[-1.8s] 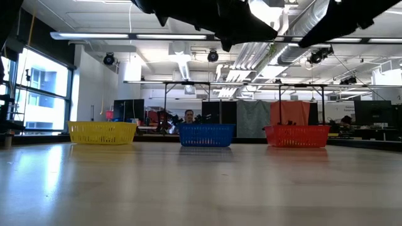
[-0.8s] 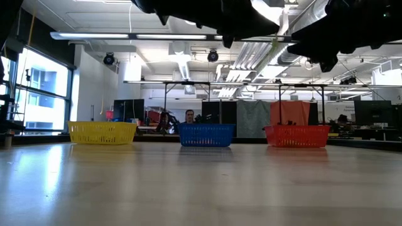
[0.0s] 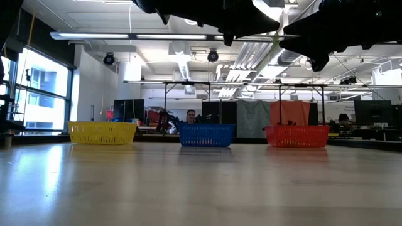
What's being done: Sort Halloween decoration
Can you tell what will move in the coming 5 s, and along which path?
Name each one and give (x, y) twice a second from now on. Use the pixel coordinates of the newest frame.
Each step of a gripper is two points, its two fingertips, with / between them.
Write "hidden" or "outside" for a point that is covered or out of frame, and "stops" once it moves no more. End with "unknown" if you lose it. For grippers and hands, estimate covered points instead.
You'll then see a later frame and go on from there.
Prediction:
small yellow-green Halloween decoration: (276, 40) (274, 37) (273, 37) (273, 38) (272, 39) (272, 40) (270, 40) hidden hidden hidden (309, 149)
robot's left gripper: (277, 27)/(277, 27) (277, 24)/(277, 24) (277, 24)/(277, 24) (277, 26)/(277, 26) (275, 28)/(275, 28) (275, 27)/(275, 27) (276, 25)/(276, 25) (275, 29)/(275, 29) (275, 29)/(275, 29) (260, 59)/(260, 59) (247, 44)/(247, 44)
robot's right gripper: (284, 30)/(280, 43) (279, 36)/(277, 47) (276, 40)/(273, 51) (276, 36)/(273, 49) (277, 33)/(273, 46) (274, 34)/(272, 47) (265, 44)/(265, 55) (260, 36)/(260, 47) (259, 42)/(259, 52) (271, 102)/(276, 108) (294, 137)/(302, 143)

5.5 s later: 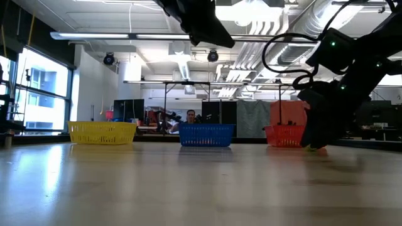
small yellow-green Halloween decoration: (310, 149) (305, 146) (301, 129) (300, 102) hidden hidden hidden hidden hidden hidden hidden
robot's left gripper: (232, 45)/(232, 45) (231, 48)/(231, 48) (211, 34)/(211, 34) (187, 17)/(187, 17) (181, 18)/(181, 18) (179, 20)/(179, 20) (178, 21)/(178, 21) (158, 59)/(158, 59) (169, 54)/(169, 54) (167, 47)/(167, 47) (164, 41)/(164, 41)
robot's right gripper: (304, 149)/(312, 153) (309, 158)/(310, 159) (295, 124)/(295, 124) (301, 109)/(301, 109) (295, 130)/(296, 130) (291, 131)/(298, 131) (295, 112)/(302, 114) (344, 64)/(352, 70) outside outside outside

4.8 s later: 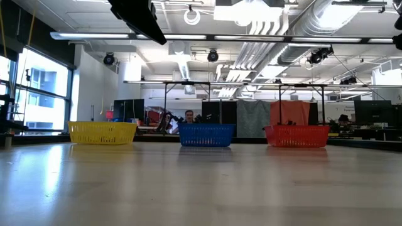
robot's right gripper: outside outside outside outside outside (326, 88)/(326, 88) (296, 98)/(296, 98) (295, 100)/(297, 100) (292, 100)/(300, 101) (309, 94)/(317, 99) outside

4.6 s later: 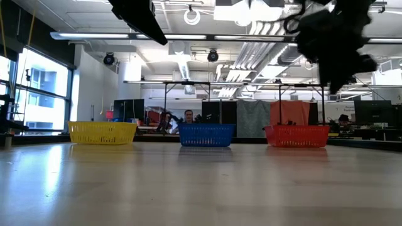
robot's left gripper: (166, 43)/(166, 43) (166, 43)/(166, 43) (173, 36)/(173, 36) stops
robot's right gripper: (322, 88)/(331, 94) outside outside outside outside outside outside outside (313, 79)/(313, 79) (289, 91)/(289, 91) (292, 127)/(292, 127)

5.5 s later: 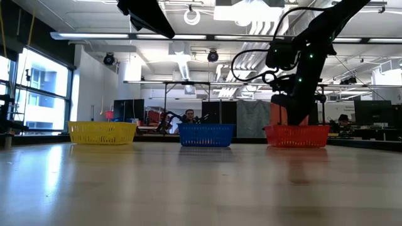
robot's left gripper: (173, 36)/(173, 36) (173, 36)/(173, 36) (168, 41)/(168, 41) (169, 40)/(169, 40) (172, 38)/(172, 38) (172, 38)/(172, 38) (172, 38)/(172, 38) (150, 55)/(150, 55) (149, 58)/(149, 58) (192, 27)/(192, 27) (200, 15)/(200, 15)
robot's right gripper: (290, 130)/(292, 130) (282, 114)/(288, 113) (305, 91)/(310, 97) outside outside outside outside (338, 149)/(338, 149) (218, 105)/(218, 105) (220, 52)/(220, 52) (220, 1)/(220, 1)

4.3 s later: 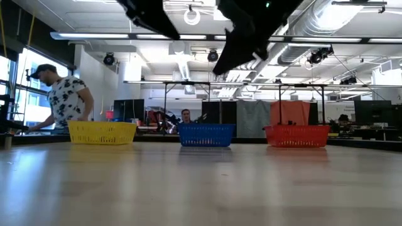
robot's left gripper: (178, 39)/(178, 39) (200, 13)/(200, 13) (206, 11)/(206, 11) (210, 4)/(210, 2) outside outside outside outside outside (214, 5)/outside (214, 3)/outside
robot's right gripper: (215, 75)/(215, 75) (226, 18)/(226, 18) outside outside outside outside outside outside outside outside outside

